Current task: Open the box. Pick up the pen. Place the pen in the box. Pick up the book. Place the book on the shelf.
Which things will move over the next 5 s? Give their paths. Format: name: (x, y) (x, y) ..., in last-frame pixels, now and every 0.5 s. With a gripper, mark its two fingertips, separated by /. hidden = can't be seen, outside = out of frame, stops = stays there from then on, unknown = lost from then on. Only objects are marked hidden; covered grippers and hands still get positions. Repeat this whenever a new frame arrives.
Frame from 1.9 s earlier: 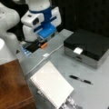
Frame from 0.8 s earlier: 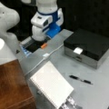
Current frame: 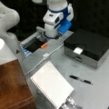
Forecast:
gripper: (57, 38)/(66, 30) (63, 40)/(72, 30) (65, 43)/(73, 32) (67, 48)/(75, 36) (68, 52)/(76, 40) (71, 58)/(78, 46) (75, 57)/(81, 46) (78, 57)/(83, 45) (78, 56)/(83, 44) (78, 56)/(83, 44) (78, 54)/(81, 45)

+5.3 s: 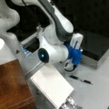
black box lid: (88, 42) (88, 41) (89, 37) (91, 32) (92, 29) (94, 27) (95, 25) (96, 24) (97, 23) (98, 22) (99, 21)
gripper: (79, 51)/(80, 48) (79, 49)/(80, 48) (81, 42)/(81, 41) (83, 34)/(84, 32) (87, 28)/(87, 26) (90, 22)/(90, 20) (91, 19)/(91, 17) (93, 14)/(94, 12) (95, 11)/(95, 9) (95, 9)/(96, 6) (94, 13)/outside

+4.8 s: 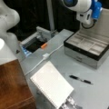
gripper: (94, 12)/(97, 2) (93, 13)/outside (92, 14)/outside (83, 16)/(88, 2) (77, 24)/(84, 11) (70, 32)/(79, 19) (67, 38)/(75, 26) (66, 43)/(73, 32) (70, 51)/(73, 40) (81, 57)/(78, 47) (84, 65)/(79, 55)

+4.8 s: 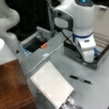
gripper: (84, 62)/(79, 52) (82, 70)/(78, 59) (80, 76)/(77, 65) (81, 81)/(78, 69) (82, 83)/(78, 72) (81, 84)/(77, 73) (80, 84)/(76, 73) (81, 85)/(77, 74) (81, 85)/(77, 74) (81, 83)/(79, 78) (80, 80)/(79, 79)

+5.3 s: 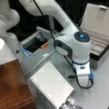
black pen: (80, 76) (77, 64) (78, 53) (79, 44) (81, 41) (86, 38) (88, 39) (90, 39) (90, 40) (89, 42) (88, 43)
gripper: (79, 78)/(79, 76) (76, 66)/(76, 64) (75, 53)/(75, 52) (76, 44)/(77, 43) (78, 41)/(79, 40) (84, 40)/(84, 39) (86, 39)/(87, 38) (88, 40)/(89, 39) (89, 41)/(89, 40) (88, 42)/(89, 41) (85, 45)/(90, 40)

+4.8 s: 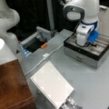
gripper: (86, 44)/(89, 41) (85, 46)/(91, 38) (83, 43)/(90, 35) (79, 43)/(87, 36) (73, 47)/(80, 40) (66, 49)/(73, 43) (61, 52)/(67, 47) (58, 55)/(61, 53) (56, 60)/(56, 60) (56, 63)/(53, 64) (55, 65)/(53, 66)

